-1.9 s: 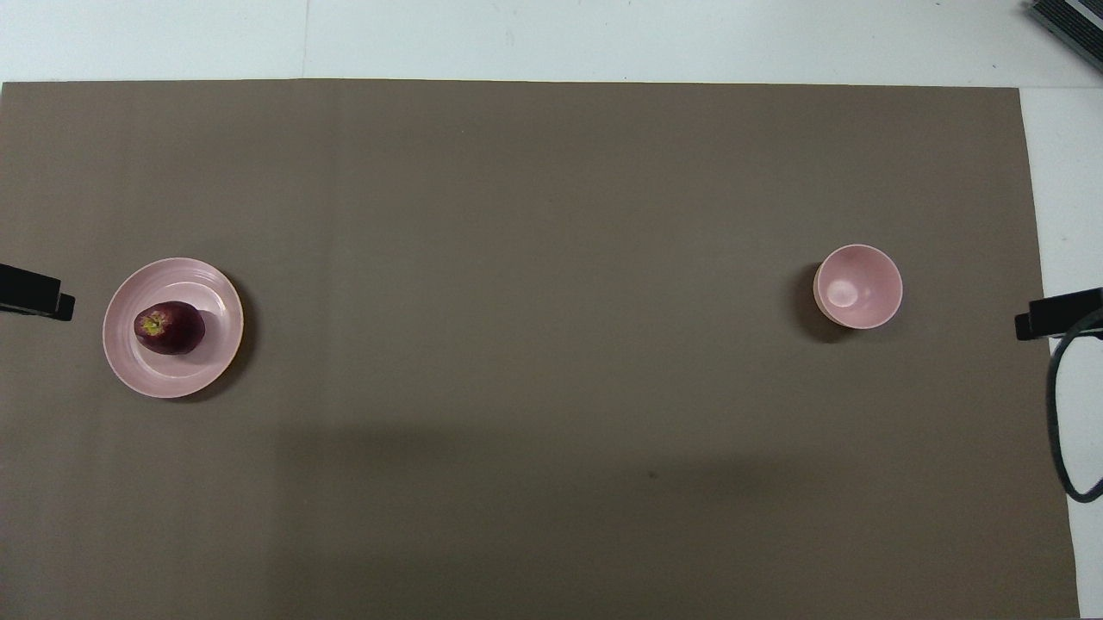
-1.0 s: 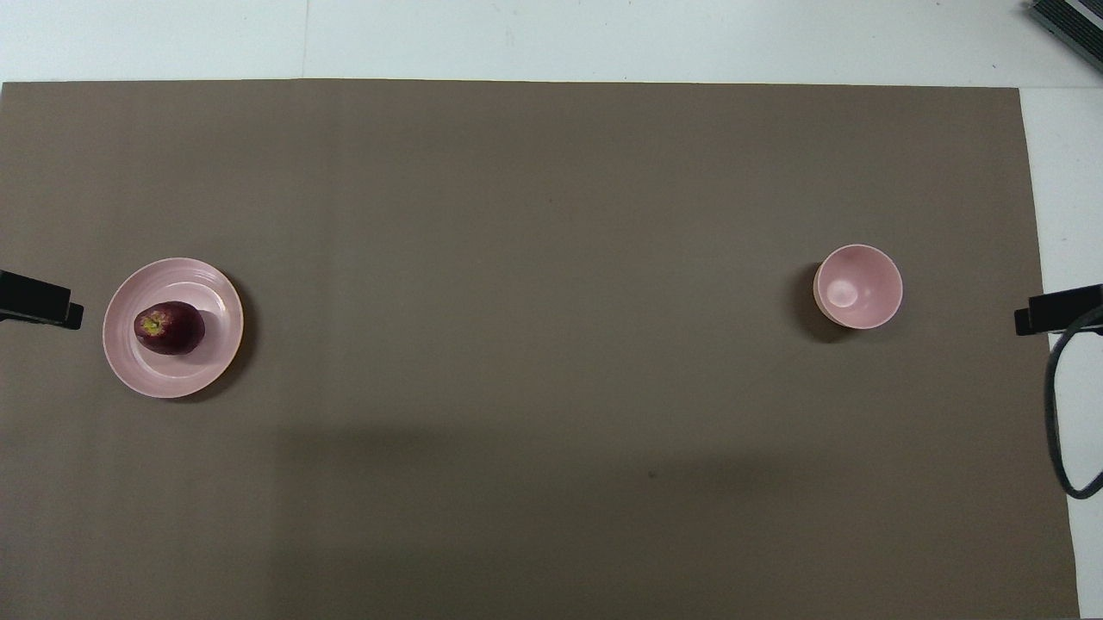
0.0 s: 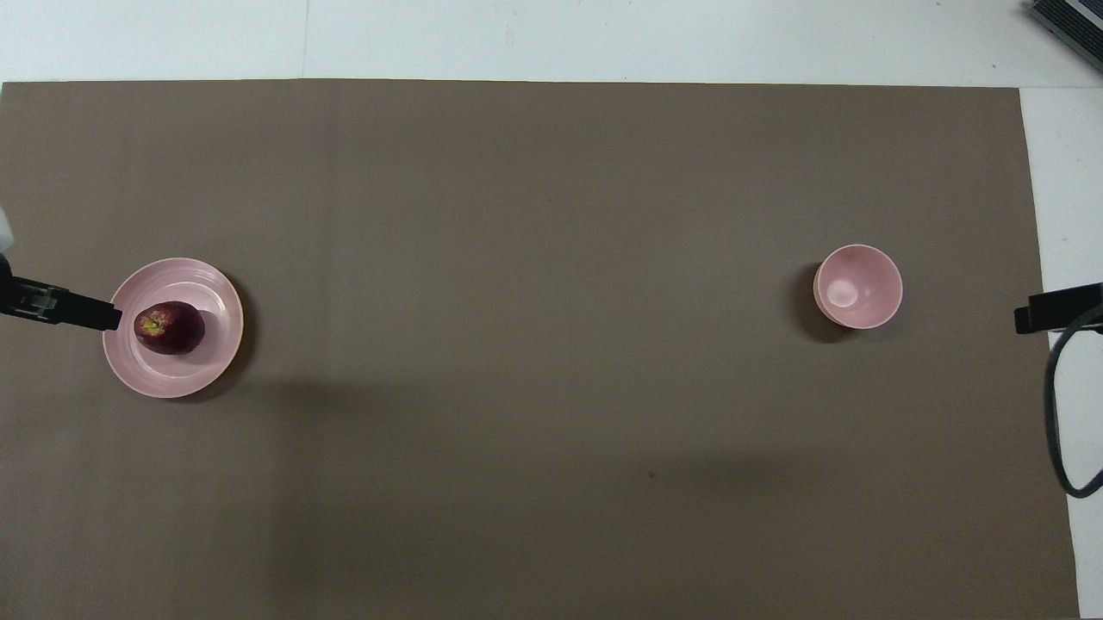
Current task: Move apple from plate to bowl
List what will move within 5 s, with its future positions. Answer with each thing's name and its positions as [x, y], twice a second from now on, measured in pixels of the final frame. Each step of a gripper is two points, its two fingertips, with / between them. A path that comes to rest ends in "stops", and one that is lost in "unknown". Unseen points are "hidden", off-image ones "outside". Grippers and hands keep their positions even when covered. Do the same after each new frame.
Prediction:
red apple: [169, 327] [169, 327] [169, 327] [169, 327] [172, 327] [178, 324] [189, 316] [208, 313] [230, 315] [260, 322] [364, 332]
robot's left gripper: [110, 318]/[30, 302] [147, 331]/[79, 316] [187, 343]/[126, 329] [198, 339]/[138, 326] [198, 338]/[148, 327] [197, 336]/[149, 326] [213, 327]/[164, 316] [234, 324]/[185, 313] [254, 326]/[205, 313] [291, 330]/[238, 323] [392, 323]/[342, 338]
robot's right gripper: outside/[1026, 321] outside/[1026, 321] outside/[1026, 321] outside/[1026, 321] outside/[1026, 321] outside/[1026, 321] outside/[1024, 321] [1056, 320]/[969, 335] [948, 306]/[884, 328] [879, 304]/[834, 321] [846, 302]/[818, 318]

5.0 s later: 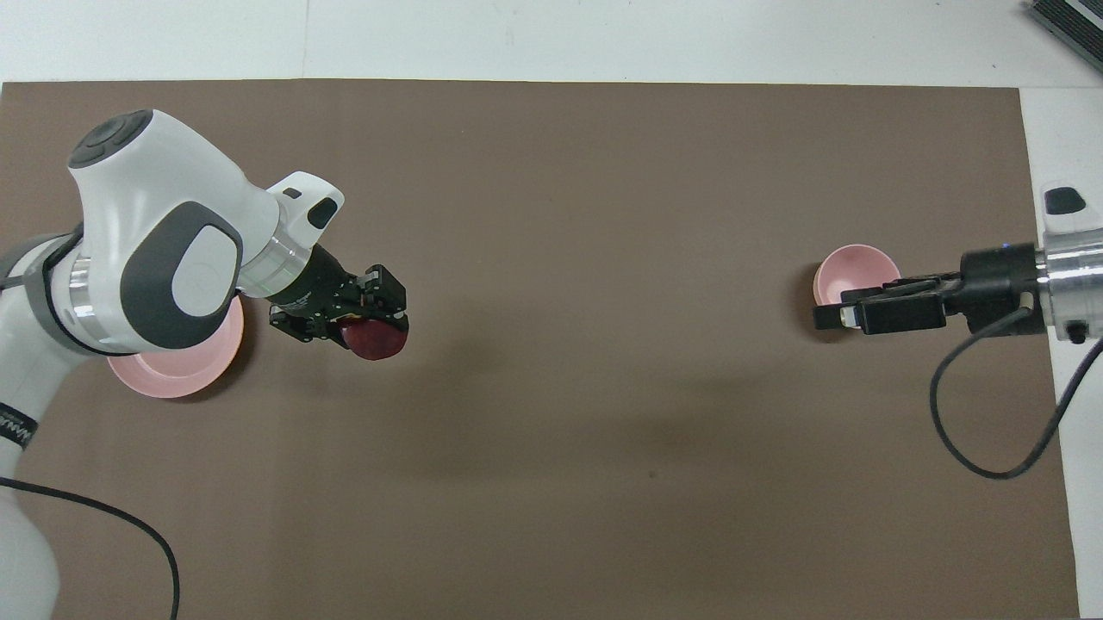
red apple: [372, 332] [472, 343] [573, 324] [663, 318] [714, 345] [757, 379] [774, 389] [787, 404] [792, 409] [798, 417] [801, 422]
robot's left gripper: [400, 324]/[351, 340] [495, 325]/[454, 360] [596, 293]/[566, 355] [694, 276]/[677, 353] [744, 309]/[726, 387] [785, 342]/[764, 419] [797, 349]/[777, 426] [814, 365]/[791, 442] [818, 367]/[795, 445] [825, 376]/[802, 453] [829, 382]/[805, 459]
robot's right gripper: [843, 302]/[817, 318] [819, 301]/[801, 315] [790, 315]/[781, 329] [768, 346]/[766, 356] [764, 357]/[762, 348] [762, 361]/[762, 344] [777, 384]/[780, 375] [775, 389]/[775, 386] [774, 410]/[775, 410] [778, 416]/[778, 416] [775, 419]/[774, 419]

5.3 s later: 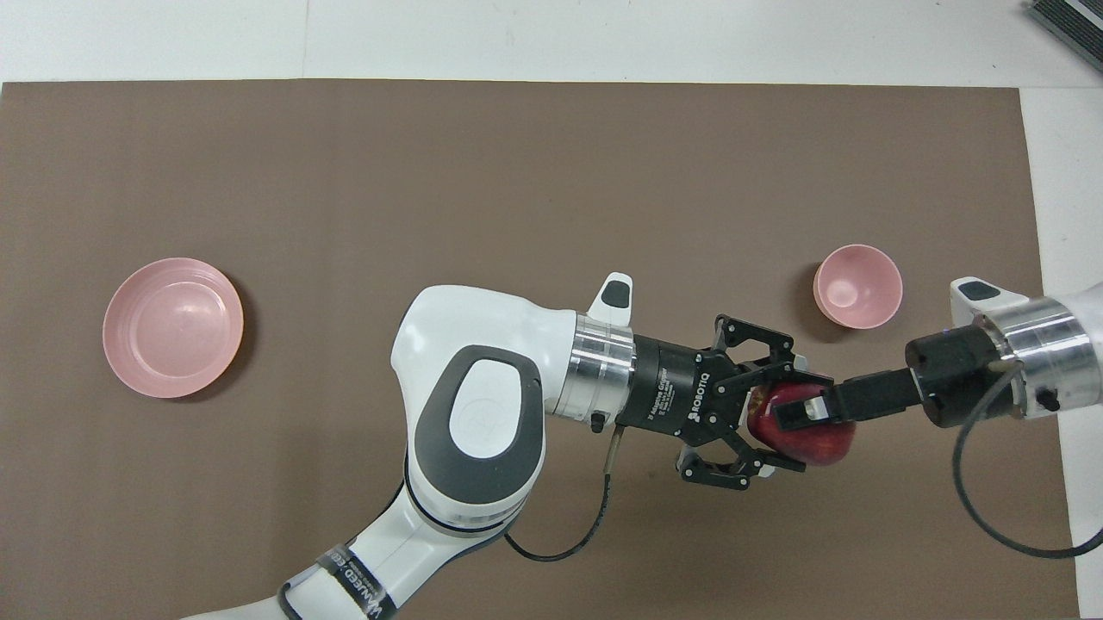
red apple: [801, 422] [800, 423] [800, 423] [815, 403] [836, 357] [851, 308] hidden hidden hidden hidden hidden
robot's left gripper: [829, 382]/[805, 458] [838, 383]/[806, 477] [805, 358]/[773, 451] [646, 344]/[596, 412] [509, 298]/[450, 352] [399, 287]/[332, 308] [289, 308]/[212, 307] [203, 301]/[120, 310] [200, 301]/[118, 310] [194, 295]/[107, 304] [136, 321]/[40, 323]
robot's right gripper: [775, 419]/[774, 419] [774, 420]/[772, 420] [775, 421]/[772, 421] [793, 411]/[782, 414] [836, 353]/[800, 363] [872, 295]/[824, 321] [896, 232]/[851, 271] [887, 218]/[854, 262] [884, 232]/[854, 275] [885, 246]/[855, 289] [889, 258]/[860, 299]

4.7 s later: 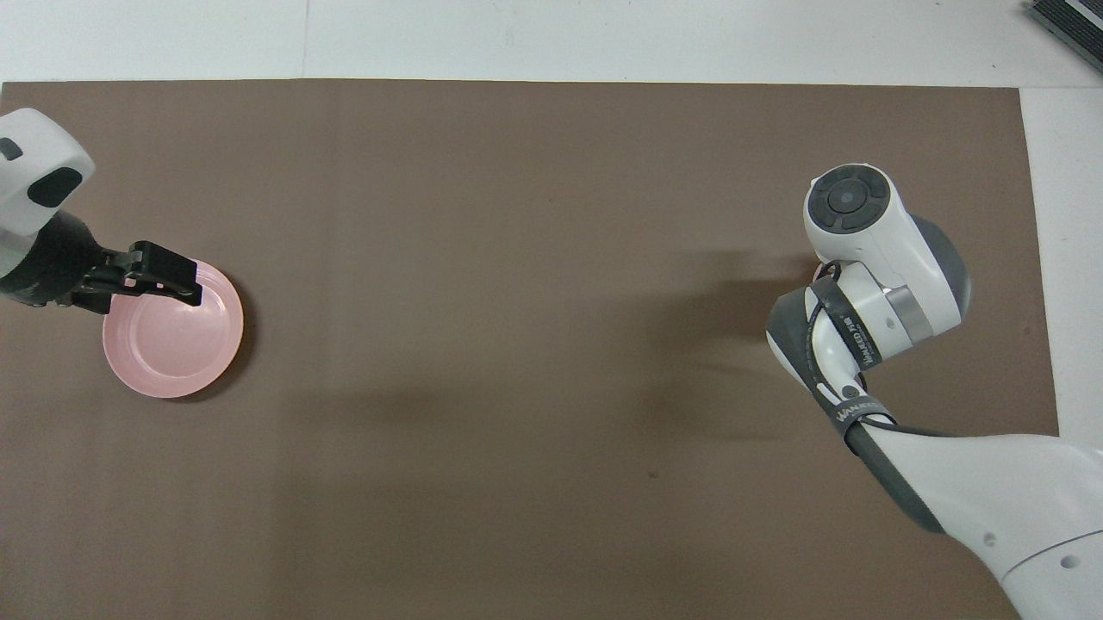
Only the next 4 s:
robot's left gripper: [165, 303]/[73, 310] [129, 325]/[33, 325] stops
robot's right gripper: [887, 253]/[857, 295] [888, 260]/[859, 301] [891, 256]/[855, 307] [888, 251]/[848, 300] [919, 228]/[855, 268] [949, 267]/[870, 275] [1074, 330]/[980, 331] outside/[1014, 339] outside/[1011, 320]

